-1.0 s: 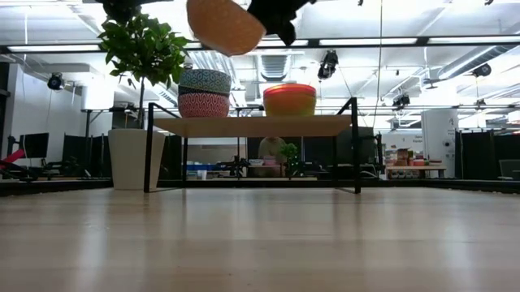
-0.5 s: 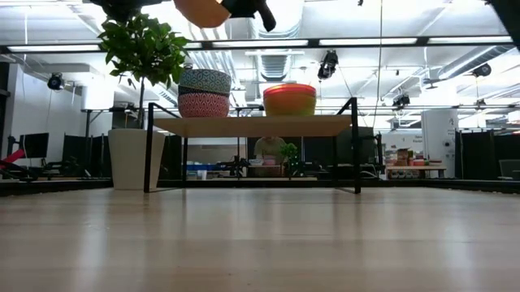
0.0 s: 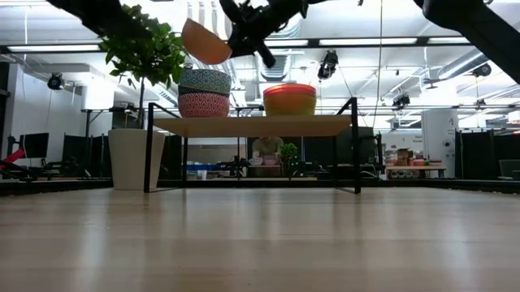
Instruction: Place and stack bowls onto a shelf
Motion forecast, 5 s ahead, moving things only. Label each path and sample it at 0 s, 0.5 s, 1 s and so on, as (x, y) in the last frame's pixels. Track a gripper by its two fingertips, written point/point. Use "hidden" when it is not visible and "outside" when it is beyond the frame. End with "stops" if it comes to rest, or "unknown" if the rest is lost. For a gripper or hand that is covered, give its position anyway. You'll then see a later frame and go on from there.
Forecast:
orange patterned bowl: (206, 42) (209, 61) (211, 75) stops
robot's left gripper: (153, 37)/(153, 37) (152, 40)/(152, 40) (152, 40)/(152, 40) (152, 41)/(152, 41) (137, 24)/(137, 24) (113, 16)/(113, 16) (117, 30)/(117, 30) (123, 42)/(123, 42) (110, 12)/(110, 12) (119, 40)/(119, 40) (121, 48)/(121, 48)
robot's right gripper: (223, 49)/(223, 49) (228, 61)/(228, 61) (228, 65)/(233, 68) (225, 57)/(232, 63) (218, 4)/(220, 9) (276, 4)/(275, 9) (356, 26)/(353, 30) (410, 37)/(405, 40) (437, 59)/(429, 61) stops

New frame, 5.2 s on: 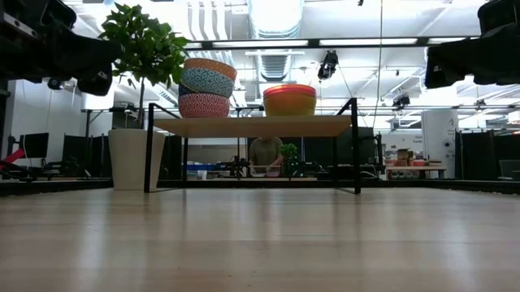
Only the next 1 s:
robot's left gripper: (122, 51)/(122, 51) (124, 60)/(124, 60) (125, 64)/(125, 64)

